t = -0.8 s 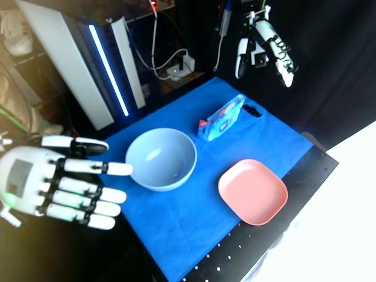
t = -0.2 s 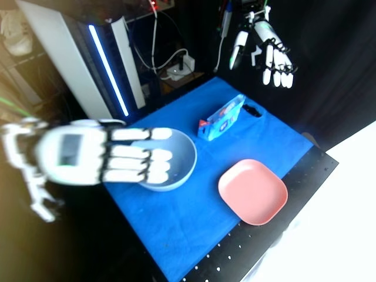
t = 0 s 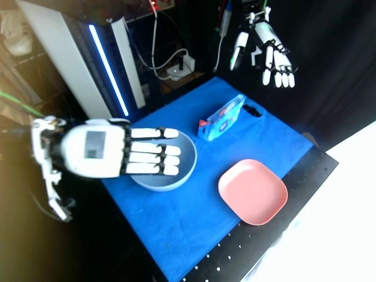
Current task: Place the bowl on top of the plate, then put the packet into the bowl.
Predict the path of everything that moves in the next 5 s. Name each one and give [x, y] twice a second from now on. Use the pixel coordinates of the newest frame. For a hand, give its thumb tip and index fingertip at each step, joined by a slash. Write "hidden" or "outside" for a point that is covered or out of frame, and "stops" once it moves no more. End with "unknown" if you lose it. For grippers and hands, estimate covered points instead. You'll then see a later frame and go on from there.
light blue bowl: [161, 159] [161, 159] [156, 168] [188, 161] [220, 154] [248, 164] [255, 177] [268, 180] stops
left robot hand: [130, 126]/[178, 133] [135, 149]/[167, 152] [140, 152]/[162, 150] [170, 144]/[192, 142] [200, 136]/[222, 133] [229, 147]/[246, 143] [232, 159]/[248, 156] [241, 157]/[273, 156] [209, 147]/[249, 153] [177, 136]/[225, 150] [158, 132]/[189, 150]
right robot hand: [232, 69]/[266, 84] [230, 71]/[264, 87] [230, 72]/[268, 86] [230, 70]/[268, 86] [230, 67]/[268, 85] [231, 69]/[269, 87] [230, 69]/[267, 88] [230, 71]/[267, 88] [225, 82]/[257, 101] [220, 93]/[248, 115] [234, 106]/[248, 122]

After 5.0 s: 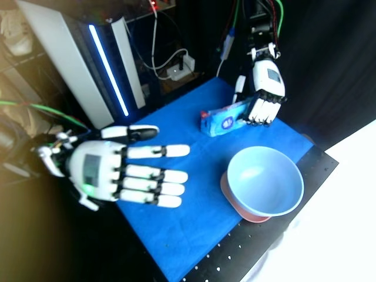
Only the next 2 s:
blue wipes packet: [226, 119] [243, 122] [260, 139] [269, 166] [267, 175]
left robot hand: [158, 132]/[189, 150] [153, 137]/[180, 158] [151, 141]/[176, 161] [151, 142]/[176, 161] [148, 143]/[173, 161]
right robot hand: [234, 106]/[248, 122] [253, 103]/[266, 126] [267, 120]/[282, 146] [263, 142]/[296, 167] [252, 131]/[302, 161]

